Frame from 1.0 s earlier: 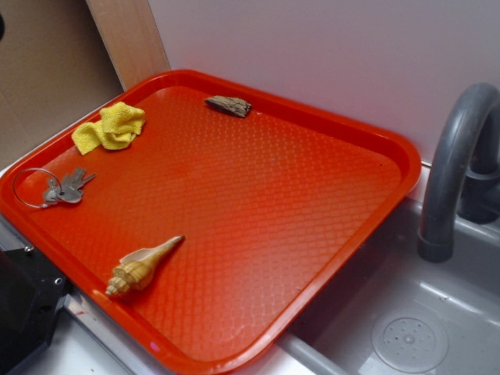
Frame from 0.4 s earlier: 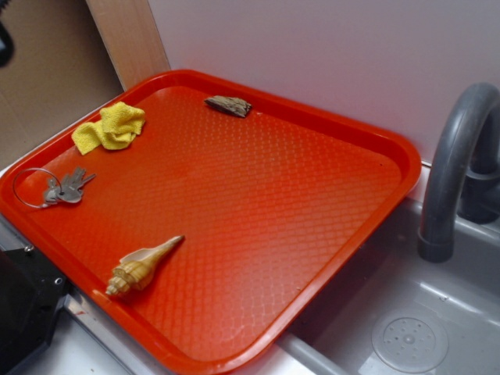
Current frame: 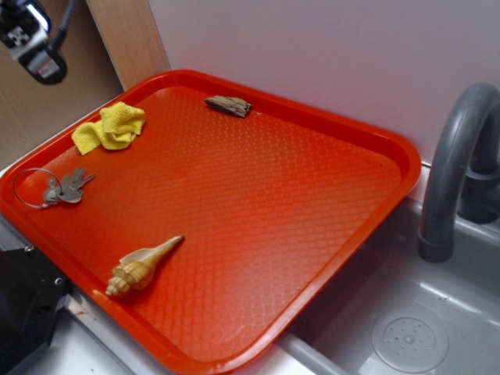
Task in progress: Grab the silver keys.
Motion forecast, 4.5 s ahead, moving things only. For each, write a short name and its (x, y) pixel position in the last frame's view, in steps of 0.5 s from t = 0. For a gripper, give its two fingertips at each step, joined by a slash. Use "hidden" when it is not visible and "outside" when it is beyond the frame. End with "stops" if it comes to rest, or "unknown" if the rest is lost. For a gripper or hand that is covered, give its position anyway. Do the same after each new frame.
silver keys on a ring: (59, 187) (59, 187) (59, 187) (59, 187) (59, 187) (58, 188) (57, 188) (60, 176) (80, 113) (85, 29)
robot's right gripper: (58, 28)/(75, 58) (67, 74)/(73, 112) (48, 102)/(42, 136) (34, 121)/(30, 155) (28, 146)/(23, 179) (57, 166)/(54, 199) (67, 181)/(66, 198) (59, 175)/(59, 184) (89, 97)/(95, 105) outside

